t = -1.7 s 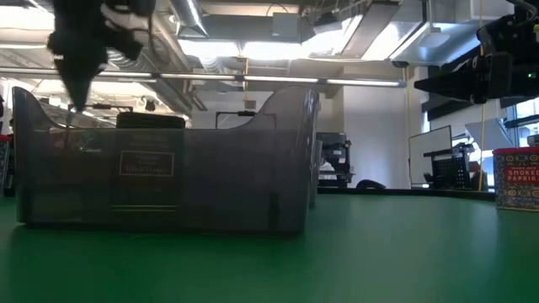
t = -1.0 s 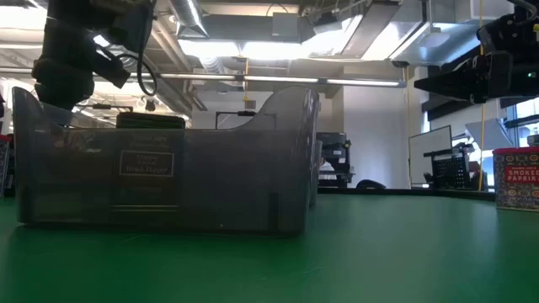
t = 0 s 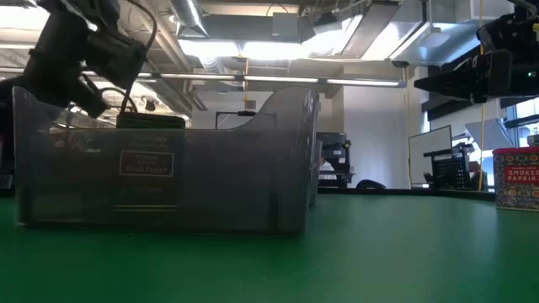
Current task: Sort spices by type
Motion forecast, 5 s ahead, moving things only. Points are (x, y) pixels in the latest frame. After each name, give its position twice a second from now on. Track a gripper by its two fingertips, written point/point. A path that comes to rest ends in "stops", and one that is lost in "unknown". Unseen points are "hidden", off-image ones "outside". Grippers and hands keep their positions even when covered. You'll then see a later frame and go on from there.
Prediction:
green black pepper tin: (15, 168) (20, 169) (27, 170) hidden (141, 130) (166, 117) (202, 70) (174, 62) (135, 101) (118, 159) (123, 162)
translucent gray plastic bin: (244, 177) (244, 177) (244, 177) (244, 177) (244, 177) (250, 177) (260, 177) stops
robot's left gripper: (22, 143)/(7, 156) (33, 153)/(23, 163) (50, 156)/(47, 162) (64, 156)/(63, 161) (128, 130)/(130, 130) (173, 103)/(177, 99) (207, 65)/(210, 56) (207, 33)/(207, 15) (149, 103)/(139, 96) (147, 139)/(137, 141) (155, 130)/(141, 129)

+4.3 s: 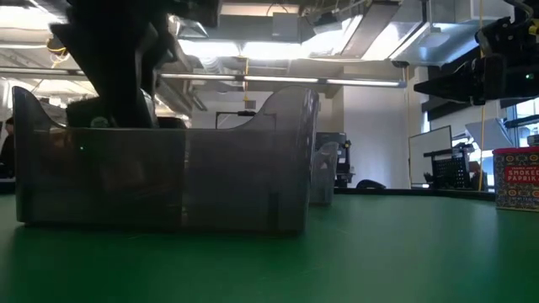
red smoked paprika tin: hidden hidden hidden hidden hidden hidden hidden (0, 167) (3, 166) (7, 166) (40, 136)
robot's left gripper: (142, 133)/(131, 134) (151, 142)/(137, 145) (150, 105)/(127, 99) (133, 49)/(131, 40) (60, 82)/(76, 83) outside outside outside outside/(17, 130) outside/(4, 139) outside/(3, 174)

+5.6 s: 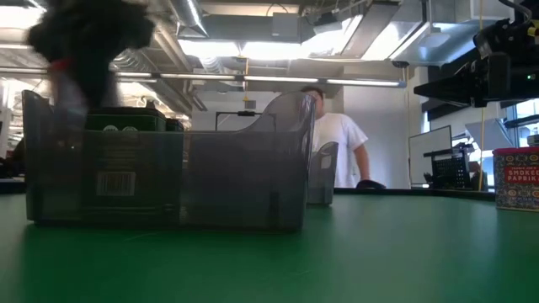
red smoked paprika tin: (79, 101) (211, 66) (263, 97) (263, 135) hidden hidden hidden hidden hidden hidden hidden
translucent gray plastic bin: (262, 177) (262, 177) (262, 177) (262, 177) (262, 177) (262, 177) (261, 177) (254, 177) (240, 177) (236, 177) (236, 177)
robot's left gripper: (90, 110)/(102, 108) (226, 73)/(241, 61) (267, 99)/(285, 93) (259, 151)/(279, 153) (252, 159)/(277, 162) (272, 119)/(297, 117) (286, 149)/(300, 158) (262, 160)/(279, 172) (235, 157)/(255, 170) (252, 124)/(262, 136) (269, 96)/(282, 93)
robot's right gripper: (418, 88)/(418, 88) (418, 88)/(418, 88) (418, 88)/(418, 88) (418, 89)/(418, 89) (418, 89)/(418, 89) (418, 89)/(418, 89) (418, 89)/(418, 89) (418, 89)/(418, 89) (418, 89)/(418, 89) (419, 81)/(419, 81) (421, 58)/(421, 58)

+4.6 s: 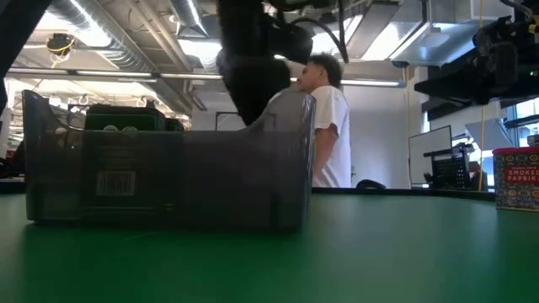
red smoked paprika tin: (520, 178) (520, 178) (520, 178) (520, 178) (520, 178) (520, 178) (502, 174) (443, 159) (416, 154) (409, 169) (408, 174)
robot's left gripper: (248, 126)/(255, 140) (274, 85)/(287, 77) (275, 68)/(287, 52) (274, 69)/(286, 54) (274, 71)/(285, 57) (274, 72)/(286, 57) (273, 73)/(286, 57) (273, 74)/(286, 57) (273, 76)/(286, 60) (273, 76)/(287, 60) (293, 70)/(311, 50)
robot's right gripper: (419, 80)/(419, 80) (419, 56)/(419, 56) (431, 63)/(431, 63) (508, 117)/(502, 123) (519, 144)/(515, 141) (520, 161)/(516, 158) (504, 157)/(496, 157) (431, 132)/(419, 140) (418, 108)/(385, 110) (413, 130)/(367, 124) (509, 79)/(445, 101)

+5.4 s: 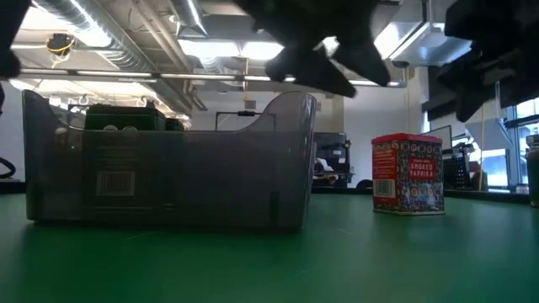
red smoked paprika tin: (408, 174) (408, 174) (407, 174) (364, 106) (315, 109) (268, 133) hidden hidden hidden hidden hidden
robot's left gripper: (357, 92)/(388, 80) (388, 128)/(425, 121) (392, 155)/(423, 152) (363, 92)/(389, 87) (255, 73)/(277, 74) (256, 120)/(280, 121) (250, 147)/(277, 147) (249, 148)/(280, 148) (260, 99)/(292, 95) (184, 56)/(210, 46) (49, 53)/(64, 40)
robot's right gripper: (518, 95)/(465, 114) (503, 109)/(456, 124) (503, 110)/(456, 124) (502, 110)/(456, 124) (490, 113)/(450, 124) (491, 113)/(450, 124) (491, 113)/(450, 124) (491, 113)/(450, 124) (491, 113)/(450, 124) (484, 106)/(444, 119) (471, 93)/(433, 108)

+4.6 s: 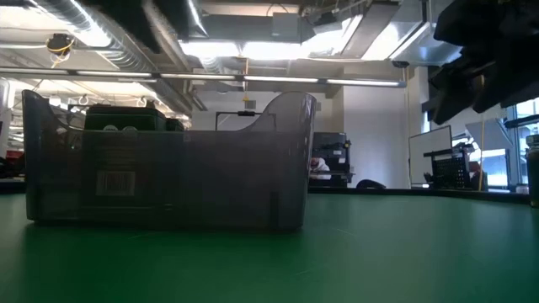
red smoked paprika tin: hidden hidden hidden hidden hidden hidden hidden hidden (72, 71) (199, 80) (200, 120)
robot's left gripper: (157, 55)/(184, 45) (17, 45)/(12, 25) outside outside outside outside outside outside (97, 51)/(96, 37) (204, 75)/(203, 72) (209, 113)/(203, 117)
robot's right gripper: (479, 101)/(440, 115) (471, 93)/(433, 108) (462, 97)/(426, 107) stops

